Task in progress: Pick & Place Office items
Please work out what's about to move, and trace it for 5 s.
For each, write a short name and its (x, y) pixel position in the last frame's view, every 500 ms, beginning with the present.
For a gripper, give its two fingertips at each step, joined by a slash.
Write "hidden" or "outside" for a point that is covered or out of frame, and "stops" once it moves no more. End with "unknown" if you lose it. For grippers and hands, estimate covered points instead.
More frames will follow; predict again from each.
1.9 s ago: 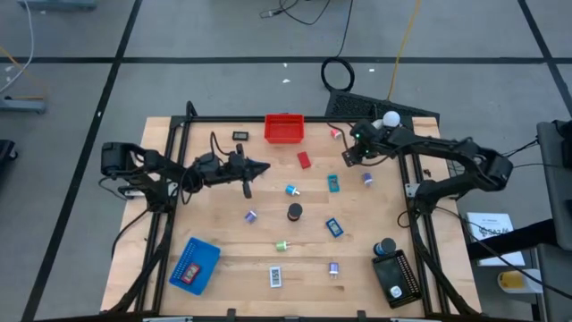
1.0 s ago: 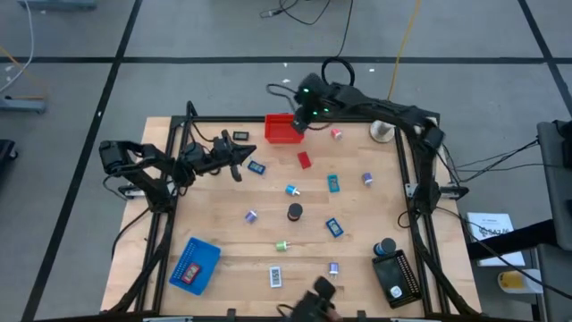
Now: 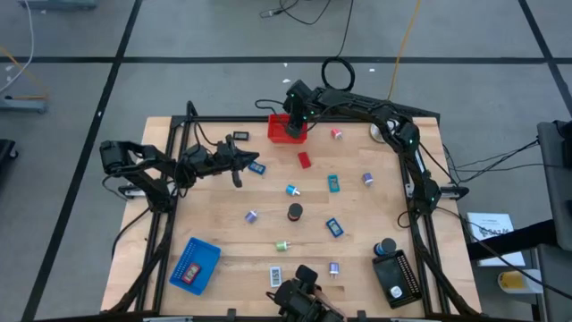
robot's left gripper: (259, 155)/(259, 155) (259, 155)/(259, 155) (259, 155)/(259, 155) (259, 155)/(259, 155) (260, 156)/(260, 157) (267, 159)/(267, 159) (285, 169)/(286, 169) (280, 187)/(281, 188) (262, 203)/(268, 211) (248, 209)/(259, 219) (246, 217)/(255, 226)
robot's right gripper: (289, 125)/(294, 117) (290, 125)/(296, 117) (292, 124)/(298, 115) (293, 114)/(300, 103) (303, 121)/(306, 115) (331, 135)/(332, 134) (343, 143)/(343, 142) stops

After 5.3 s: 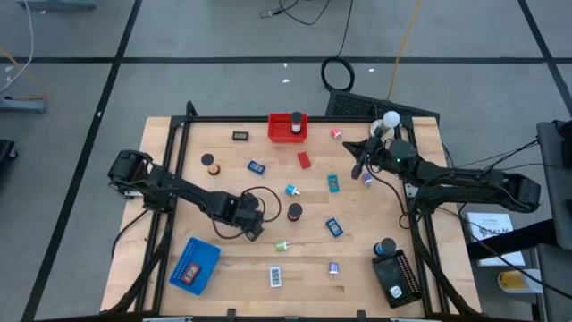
robot's left gripper: (247, 216)/(252, 221) (269, 195)/(273, 200) (267, 183)/(270, 189) (275, 176)/(279, 183) (275, 178)/(278, 185) (274, 177)/(279, 186) (272, 177)/(279, 190) (276, 182)/(279, 188) (281, 179)/(281, 179) (273, 174)/(274, 174) (277, 186)/(277, 186)
robot's right gripper: (343, 143)/(343, 143) (342, 143)/(343, 143) (332, 151)/(332, 150) (297, 173)/(300, 168) (272, 183)/(278, 176) (270, 184)/(272, 181) (315, 186)/(318, 180) (335, 202)/(339, 197) (340, 208)/(344, 202) (344, 208)/(351, 198) (346, 206)/(362, 199)

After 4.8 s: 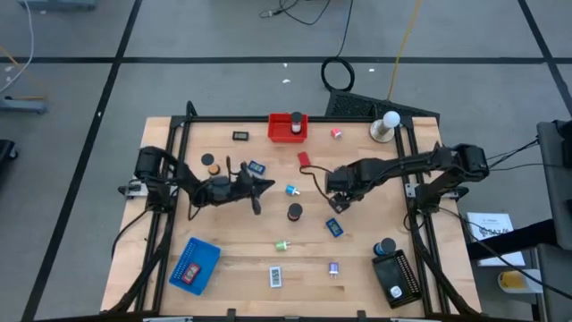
robot's right gripper: (345, 203)/(358, 193) (344, 196)/(361, 193) (345, 198)/(358, 198) (350, 198)/(357, 197) (353, 208)/(359, 204) (373, 247)/(380, 243) (402, 275)/(409, 271) (401, 284)/(408, 279) (404, 286)/(411, 281) (403, 290)/(409, 284) (406, 291)/(407, 283)

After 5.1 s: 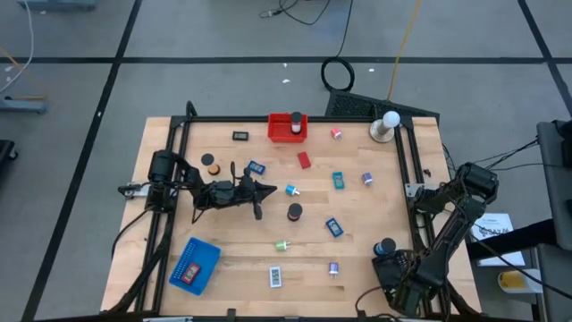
robot's left gripper: (277, 188)/(278, 188) (277, 188)/(277, 188) (277, 188)/(277, 189) (277, 188)/(277, 189) (277, 188)/(277, 189) (278, 191)/(278, 191) (278, 192)/(278, 193) (284, 193)/(284, 194) (273, 180)/(273, 180) (270, 180)/(273, 185) (259, 160)/(265, 173)
robot's right gripper: (406, 292)/(406, 282) (408, 290)/(404, 281) (408, 295)/(403, 285) (411, 298)/(406, 285) (414, 301)/(408, 287) (407, 289)/(406, 280) (361, 230)/(361, 229) (318, 184)/(318, 184) (322, 152)/(322, 152) stops

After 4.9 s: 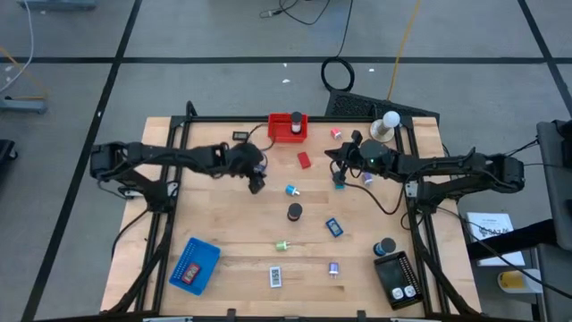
blue digital timer: (256, 167) (256, 167) (256, 167) (256, 167) hidden hidden hidden hidden hidden hidden (203, 278)
robot's left gripper: (260, 164)/(267, 175) (258, 156)/(260, 171) (259, 163)/(259, 175) (252, 173)/(254, 180) (246, 199)/(251, 205) (229, 240)/(235, 244) (208, 263)/(215, 268) (198, 266)/(204, 270) (202, 273)/(209, 278) (201, 268)/(210, 275) (210, 256)/(212, 258)

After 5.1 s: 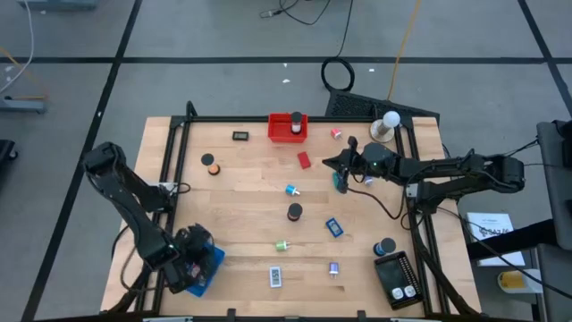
robot's left gripper: (214, 250)/(215, 251) (245, 225)/(245, 225) (268, 193)/(268, 193) (270, 171)/(270, 171) (276, 169)/(276, 170) (277, 173)/(277, 173) (276, 171)/(276, 171) (275, 168)/(275, 169) stops
robot's right gripper: (322, 161)/(322, 161) (322, 161)/(322, 161) (321, 158)/(321, 158) (320, 158)/(320, 158) (341, 153)/(341, 153) (362, 168)/(364, 166) (368, 178)/(377, 176) (363, 183)/(373, 181) (364, 188)/(369, 186) (370, 180)/(373, 180) (363, 179)/(376, 178)

